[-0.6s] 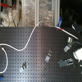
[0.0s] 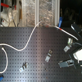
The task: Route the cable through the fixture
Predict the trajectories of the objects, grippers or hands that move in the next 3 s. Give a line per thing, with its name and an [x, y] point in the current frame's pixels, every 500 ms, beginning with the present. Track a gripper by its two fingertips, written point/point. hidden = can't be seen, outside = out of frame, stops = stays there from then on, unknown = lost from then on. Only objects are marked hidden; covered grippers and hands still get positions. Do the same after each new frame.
white cable with red marking: [33, 31] [33, 31] [34, 30] [35, 29] stops
robot's right gripper: [78, 46]/[79, 45] [72, 45]/[72, 44] [67, 43]/[67, 42] [65, 44]/[65, 44] [65, 43]/[65, 43] [64, 42]/[65, 42] [63, 43]/[63, 42]

